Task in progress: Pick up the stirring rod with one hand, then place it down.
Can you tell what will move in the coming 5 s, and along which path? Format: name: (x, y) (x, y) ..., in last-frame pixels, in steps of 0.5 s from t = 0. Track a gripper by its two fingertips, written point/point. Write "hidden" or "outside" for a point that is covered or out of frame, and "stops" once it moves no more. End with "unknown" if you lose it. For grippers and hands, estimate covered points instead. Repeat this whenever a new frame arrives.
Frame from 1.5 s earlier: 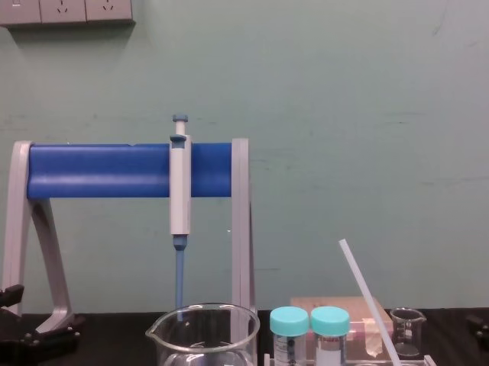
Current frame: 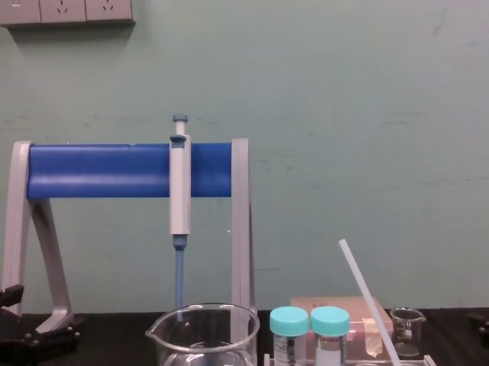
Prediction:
white translucent stirring rod: (387, 342) (387, 342) (387, 342) (387, 342) (387, 342) (387, 342) (387, 342) (387, 342) (390, 341) (394, 340) (397, 337)
right black gripper: (472, 323)/(487, 310) (426, 279)/(458, 269) (379, 236)/(426, 227) (347, 246)/(394, 232) (338, 271)/(384, 253) (340, 283)/(386, 265) (334, 285)/(381, 266) (331, 285)/(377, 266) (339, 282)/(370, 269) (349, 279)/(364, 272) (356, 274)/(361, 271)

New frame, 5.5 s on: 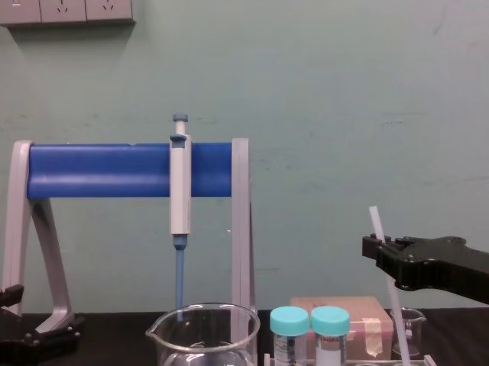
white translucent stirring rod: (397, 315) (400, 300) (406, 188) (419, 139) (420, 149) (420, 155) (420, 157) (418, 159) (417, 160) (415, 161) (413, 163)
right black gripper: (366, 246)/(373, 244) (373, 231)/(380, 229) (389, 121)/(396, 119) (402, 73)/(410, 71) (402, 83)/(410, 82) (401, 89)/(409, 88) (401, 92)/(408, 90) (399, 93)/(407, 91) (398, 93)/(406, 92) (396, 95)/(403, 93) (394, 98)/(402, 96)

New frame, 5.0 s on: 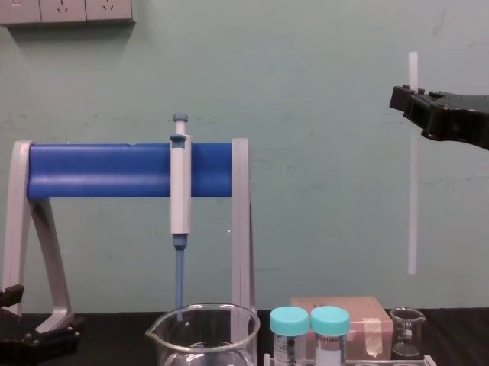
white translucent stirring rod: (413, 163) (413, 171) (408, 227) (405, 259) (397, 262) (394, 273) (392, 291) (394, 305) (396, 317) (399, 328) (401, 337)
right black gripper: (394, 98)/(402, 96) (392, 105)/(400, 104) (382, 161)/(389, 159) (376, 192)/(383, 189) (369, 194)/(376, 192) (366, 204)/(373, 202) (364, 223)/(371, 220) (365, 236)/(372, 234) (367, 249)/(374, 246) (368, 260)/(375, 257) (369, 270)/(377, 266)

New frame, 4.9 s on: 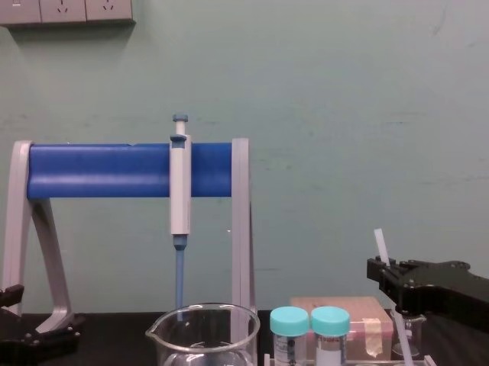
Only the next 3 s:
white translucent stirring rod: (402, 336) (395, 339) (391, 341) stops
right black gripper: (370, 269)/(377, 266) (364, 272)/(380, 265) (355, 274)/(387, 263) (362, 235)/(416, 223) (423, 261)/(484, 249) (423, 265)/(485, 253) (424, 269)/(486, 257)

